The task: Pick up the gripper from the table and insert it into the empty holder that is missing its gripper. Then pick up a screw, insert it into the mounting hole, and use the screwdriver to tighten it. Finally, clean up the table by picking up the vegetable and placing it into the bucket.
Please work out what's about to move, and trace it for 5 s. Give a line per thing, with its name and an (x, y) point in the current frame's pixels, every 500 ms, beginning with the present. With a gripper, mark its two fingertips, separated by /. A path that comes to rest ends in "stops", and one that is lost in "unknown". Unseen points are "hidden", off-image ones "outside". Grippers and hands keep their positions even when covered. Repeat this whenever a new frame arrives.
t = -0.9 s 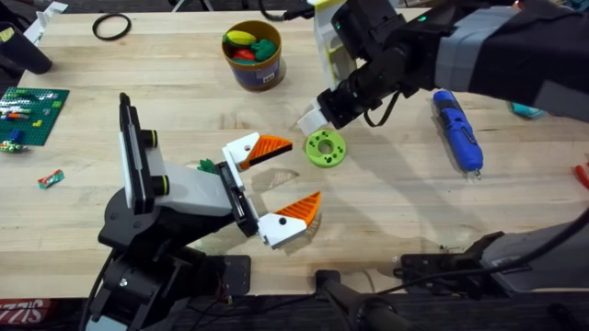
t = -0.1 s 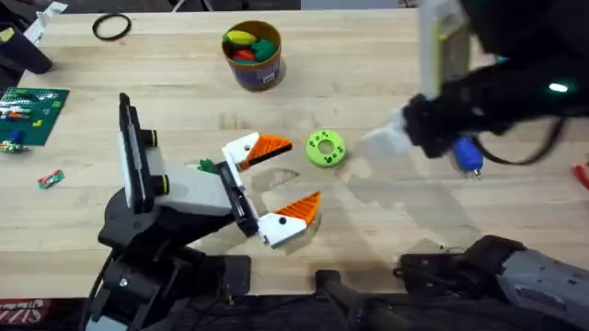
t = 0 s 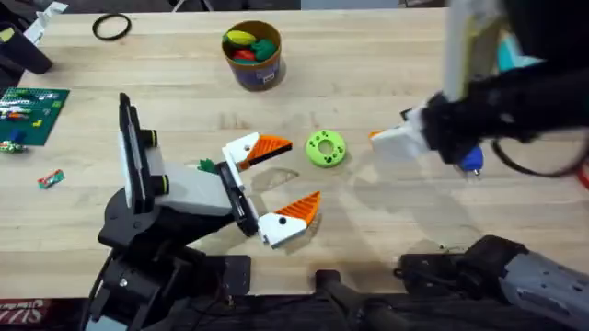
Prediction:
robot's right gripper: (374, 138)/(403, 117) (356, 164)/(380, 148) (323, 173)/(343, 155) (318, 166)/(337, 147) (322, 163)/(333, 153) (327, 157)/(328, 157) (327, 156)/(327, 156) (326, 162)/(331, 156) (327, 164)/(332, 158) (327, 166)/(333, 158) (326, 169)/(330, 162)

